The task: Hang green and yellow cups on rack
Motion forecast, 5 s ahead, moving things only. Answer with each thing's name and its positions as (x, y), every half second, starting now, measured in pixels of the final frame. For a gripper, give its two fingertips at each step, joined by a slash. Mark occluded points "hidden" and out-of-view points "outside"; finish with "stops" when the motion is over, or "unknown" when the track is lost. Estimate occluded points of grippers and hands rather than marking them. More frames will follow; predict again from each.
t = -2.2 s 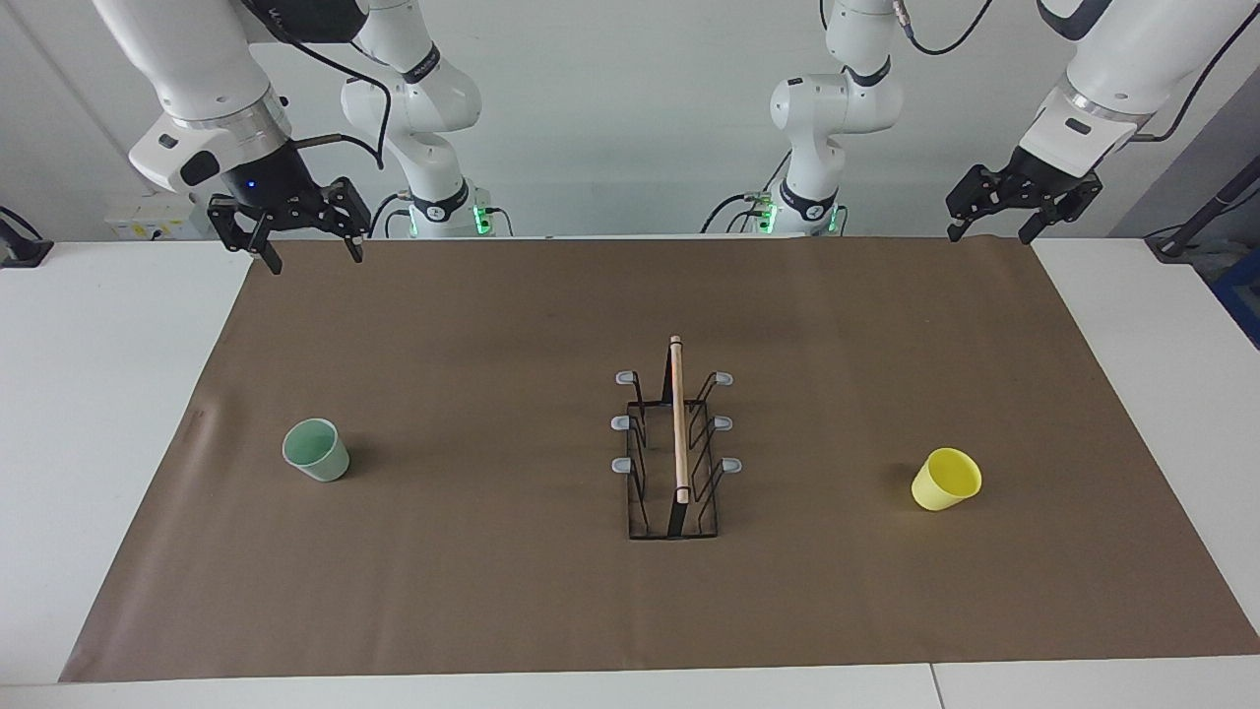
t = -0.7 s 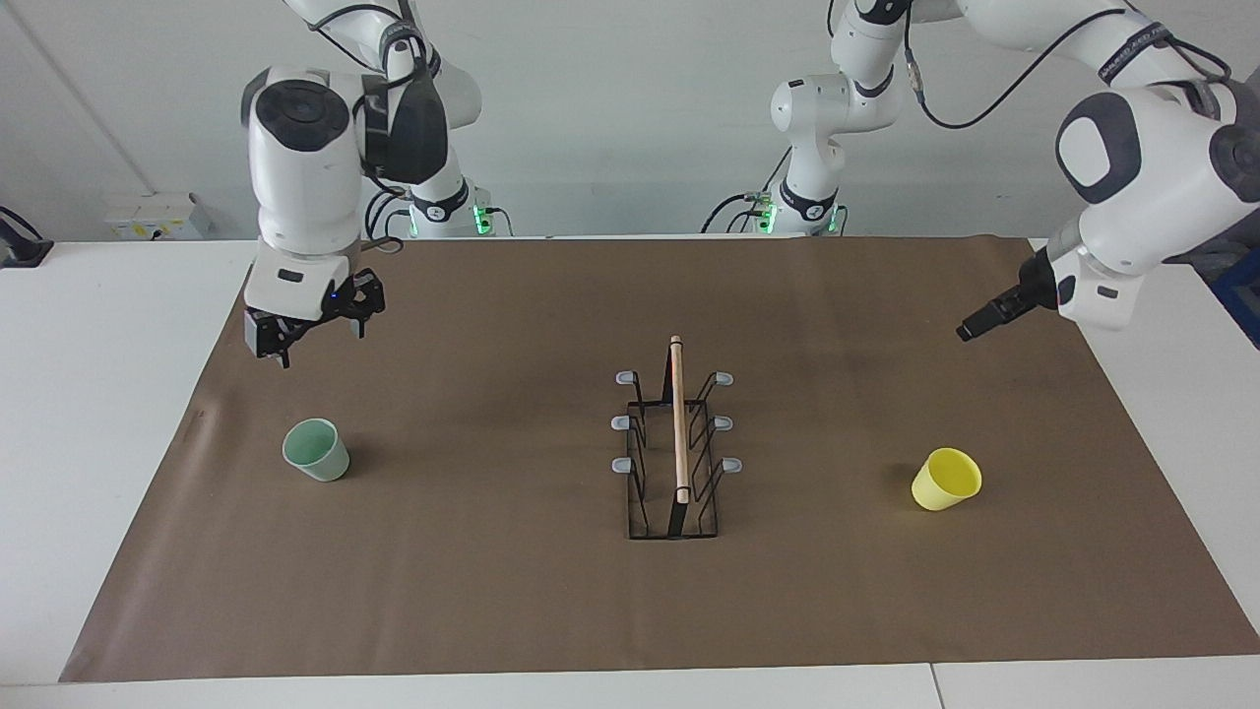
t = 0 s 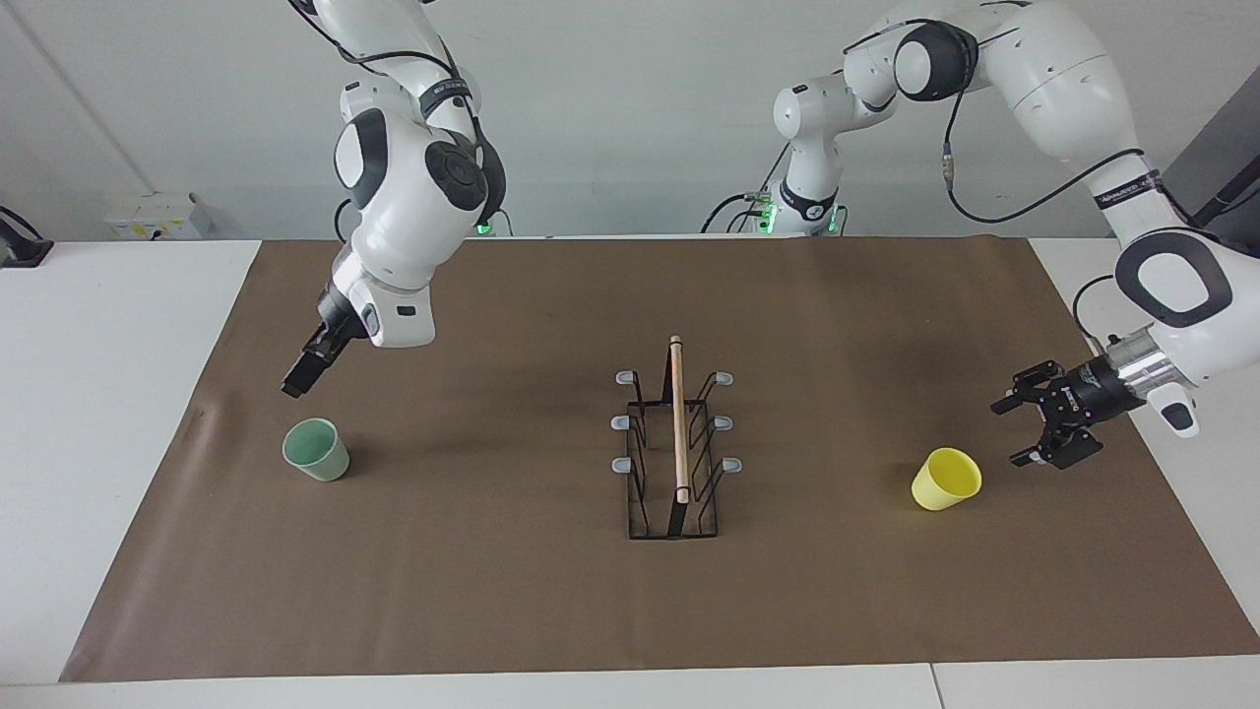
yellow cup: (945, 479) (945, 479) (945, 479) (945, 479) (945, 479) (945, 479) (943, 477) (957, 480) (959, 472) (915, 440) (842, 417)
robot's left gripper: (1016, 460)/(996, 413) (1017, 474)/(973, 429) (1003, 467)/(954, 426) (984, 479)/(934, 441) (985, 485)/(933, 449) (976, 496)/(921, 461) (966, 500)/(914, 467) (966, 502)/(927, 476) (997, 498)/(958, 472) (937, 458)/(911, 433) (848, 442)/(844, 413)
robot's right gripper: (290, 391)/(323, 346) (341, 441)/(349, 391) (386, 479)/(390, 432) (366, 490)/(366, 444) (354, 487)/(351, 441) (346, 484)/(341, 439) (334, 481)/(329, 436) (321, 482)/(317, 439) (316, 481)/(311, 443) (305, 481)/(300, 451) (333, 478)/(332, 450)

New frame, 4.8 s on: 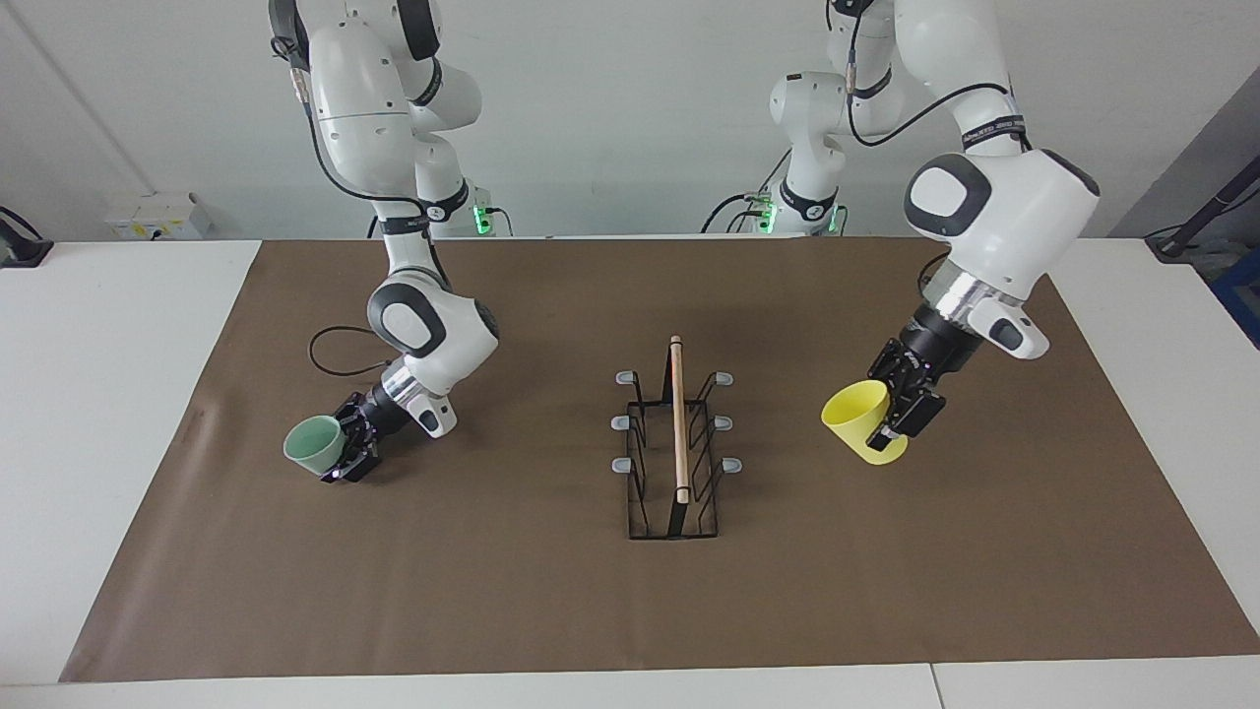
green cup: (317, 445) (355, 425) (443, 413) (505, 395) (529, 357) (535, 330) (585, 335) (614, 361) (633, 376) stops
yellow cup: (864, 421) (805, 403) (782, 371) (770, 356) (756, 365) (758, 369) (766, 379) (757, 382) (741, 374) (730, 371) (721, 379)
robot's left gripper: (877, 446)/(865, 418) (800, 428)/(812, 400) (757, 375)/(782, 348) (758, 376)/(788, 353) (744, 387)/(775, 365) (748, 391)/(778, 368) (757, 400)/(787, 375) (745, 406)/(775, 383) (730, 398)/(760, 374) (722, 392)/(753, 368) (709, 389)/(750, 357)
robot's right gripper: (322, 482)/(319, 453) (354, 461)/(364, 435) (445, 442)/(468, 414) (512, 433)/(540, 400) (541, 389)/(564, 350) (543, 359)/(563, 317) (596, 349)/(617, 307) (640, 388)/(661, 348) (646, 399)/(667, 361) (639, 393)/(658, 358) (635, 389)/(655, 354)

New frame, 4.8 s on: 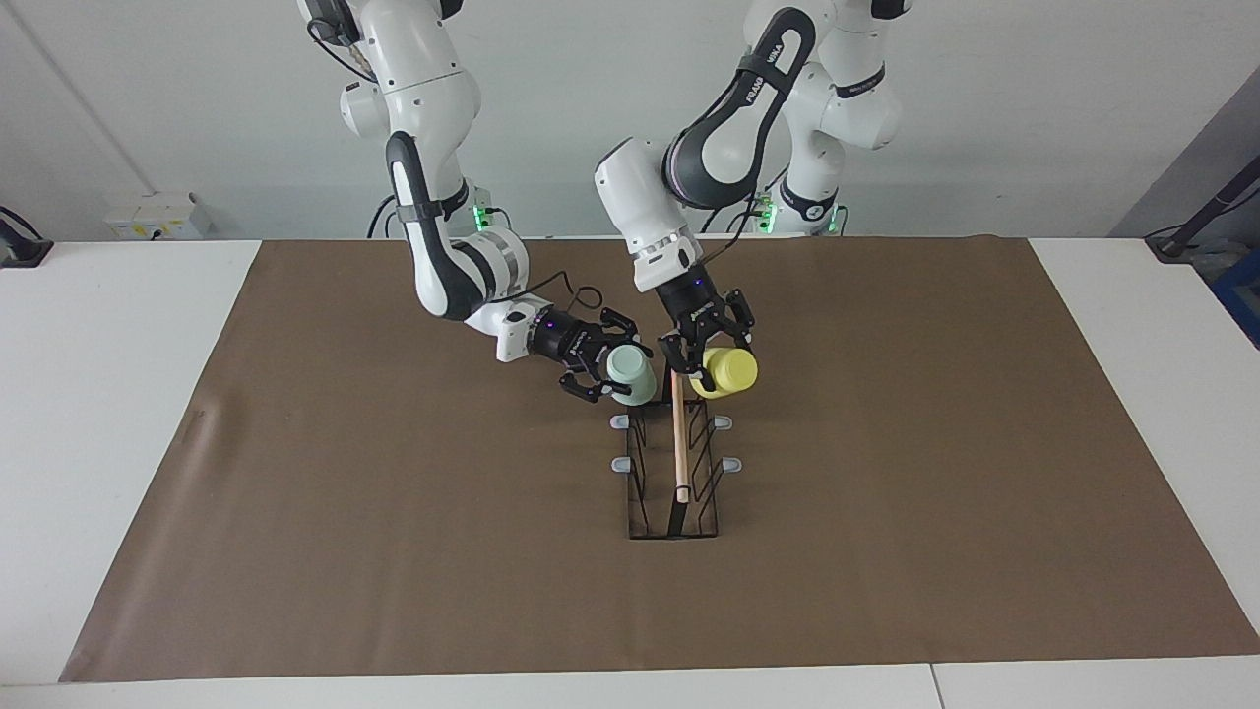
robot's left gripper: (715, 390)/(750, 363) (711, 386)/(752, 353) (741, 370)/(782, 337) (834, 376)/(872, 338) (928, 368)/(968, 339) (973, 359)/(1024, 341) (991, 305)/(1054, 298) (968, 246)/(1033, 244) (944, 251)/(1011, 252) stops
robot's right gripper: (634, 391)/(653, 356) (631, 392)/(655, 348) (623, 399)/(657, 354) (593, 389)/(627, 348) (536, 406)/(562, 367) (474, 418)/(493, 369) (455, 380)/(477, 322) (402, 331)/(445, 280) (371, 278)/(433, 247) (321, 276)/(388, 255) (336, 284)/(406, 270)

